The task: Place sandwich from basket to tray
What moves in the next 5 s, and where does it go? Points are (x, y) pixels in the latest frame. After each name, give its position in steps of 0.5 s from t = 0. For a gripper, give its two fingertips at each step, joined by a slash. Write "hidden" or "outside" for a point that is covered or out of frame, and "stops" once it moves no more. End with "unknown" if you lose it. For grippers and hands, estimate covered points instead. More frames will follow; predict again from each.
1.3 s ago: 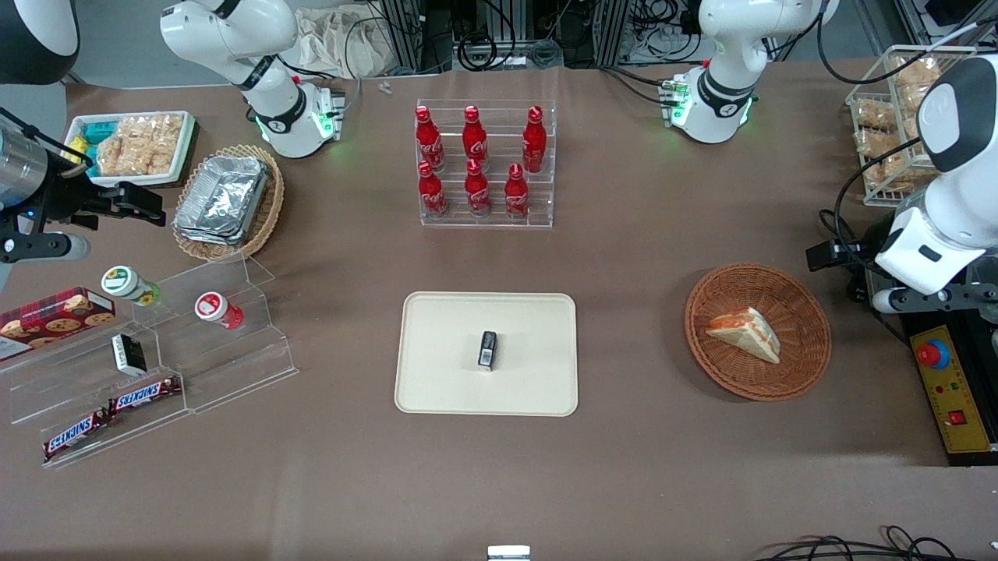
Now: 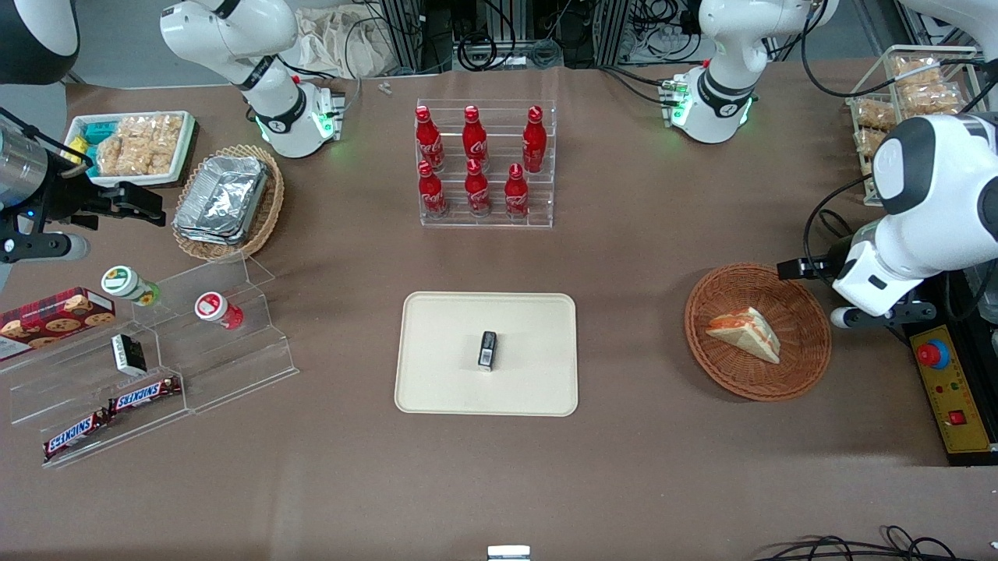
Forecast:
triangular sandwich: (747, 333) (747, 333) (747, 333) (747, 333) (747, 333) (747, 333) (747, 333) (747, 326) (743, 304) (714, 288) (657, 303)
gripper: (783, 283)/(834, 277) (778, 307)/(819, 288) (778, 329)/(807, 300) (773, 335)/(797, 304) (763, 340)/(783, 308) (757, 347)/(774, 313) (748, 346)/(765, 315) (754, 334)/(760, 323) (753, 301)/(757, 295) (721, 278)/(726, 273) (659, 274)/(667, 271)

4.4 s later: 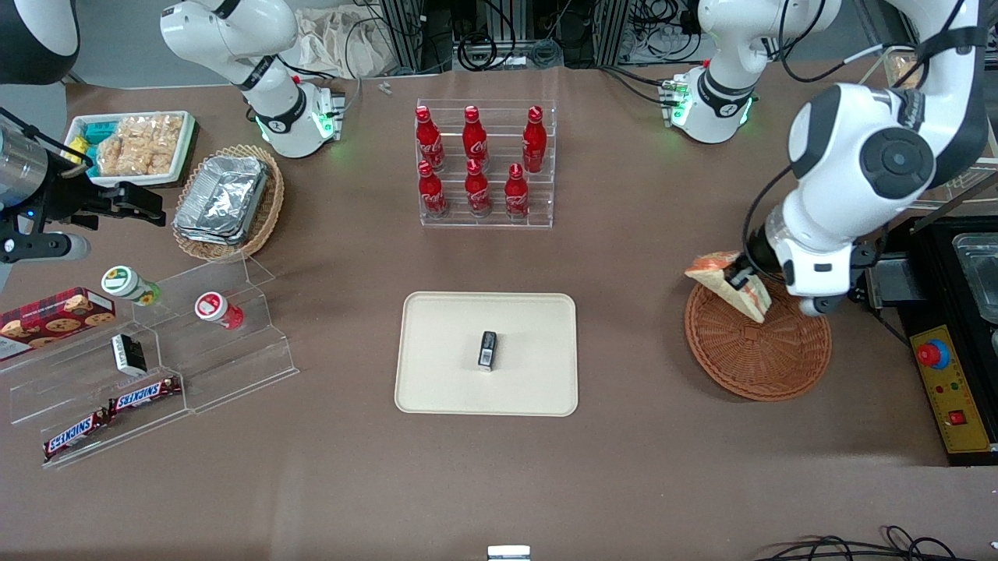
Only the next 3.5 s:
triangular sandwich: (730, 284) (673, 299) (619, 317) (574, 338) (558, 340) (550, 336) stops
gripper: (736, 282)/(741, 276) (679, 270)/(686, 267) (607, 299)/(615, 297) (565, 321)/(572, 321) (553, 326)/(559, 325) (539, 324)/(562, 324) (551, 315)/(597, 312) (626, 288)/(679, 284)

